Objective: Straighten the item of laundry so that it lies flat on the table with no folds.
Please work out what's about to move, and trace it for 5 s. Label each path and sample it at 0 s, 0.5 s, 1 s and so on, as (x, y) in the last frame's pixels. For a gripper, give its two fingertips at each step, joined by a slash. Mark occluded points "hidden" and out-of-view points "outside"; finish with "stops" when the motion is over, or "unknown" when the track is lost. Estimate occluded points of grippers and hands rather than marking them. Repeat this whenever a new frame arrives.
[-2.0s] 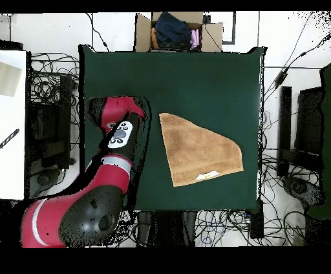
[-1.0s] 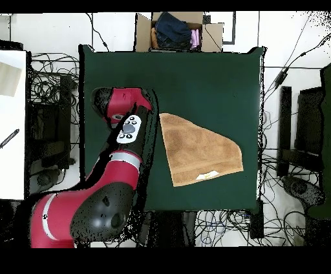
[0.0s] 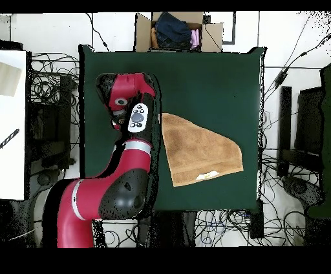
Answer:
gripper: (127, 136)/(136, 133) (127, 135)/(136, 132) (127, 134)/(136, 132) (127, 134)/(136, 132) (129, 132)/(137, 129) (129, 131)/(138, 127) (130, 129)/(139, 126) stops

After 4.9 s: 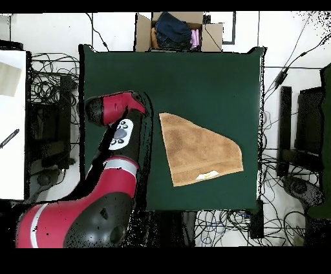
gripper: (131, 128)/(139, 124) (131, 127)/(138, 122) (132, 126)/(137, 121) (134, 121)/(139, 115) (137, 115)/(141, 109) (141, 107)/(146, 102) (147, 103)/(152, 97) (156, 100)/(162, 95) stops

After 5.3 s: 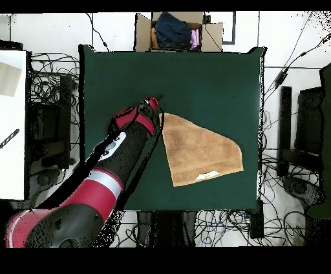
gripper: (155, 101)/(160, 96) (155, 101)/(161, 96) (158, 104)/(164, 99) (161, 107)/(168, 102) (162, 109)/(168, 104) (162, 111)/(169, 106) (162, 111)/(169, 106) (162, 111)/(169, 106) (163, 113)/(170, 108) (166, 118)/(172, 113) (166, 118)/(172, 113)

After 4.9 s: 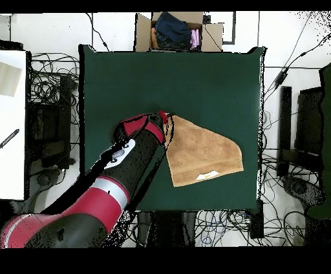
gripper: (166, 118)/(172, 113) (165, 118)/(172, 113) (162, 117)/(169, 112) (159, 118)/(166, 113) (156, 118)/(163, 114) (154, 119)/(160, 114) (153, 120)/(158, 115) (158, 120)/(163, 115) (161, 121)/(165, 116) (164, 123)/(168, 117) (167, 122)/(171, 117)

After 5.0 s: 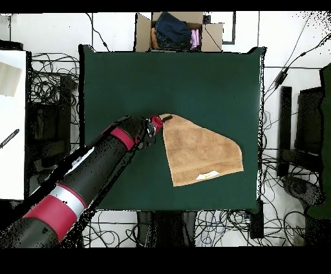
gripper: (166, 123)/(171, 117) (169, 121)/(173, 116) (167, 119)/(170, 116) (167, 118)/(167, 118) (167, 118)/(167, 118) (166, 118)/(166, 118) (164, 120)/(164, 120) (164, 120)/(164, 120) (163, 123)/(163, 123) (163, 122)/(163, 122) (161, 125)/(161, 125)

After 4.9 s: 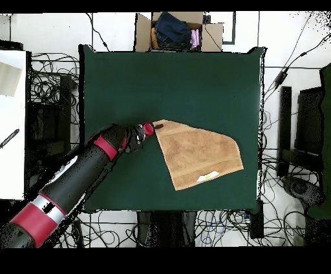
tan towel: (195, 154) (194, 154) (193, 154) (193, 154) (192, 154) (189, 153) (187, 152) (184, 152) (182, 151) (179, 151) (176, 150)
gripper: (161, 125)/(161, 125) (159, 127)/(159, 127) (156, 128)/(156, 128) (156, 128)/(156, 128) (154, 128)/(154, 128) (150, 128)/(150, 128) (148, 128)/(148, 128) (145, 128)/(145, 128) (143, 129)/(143, 129) (138, 130)/(138, 130) (133, 130)/(133, 130)

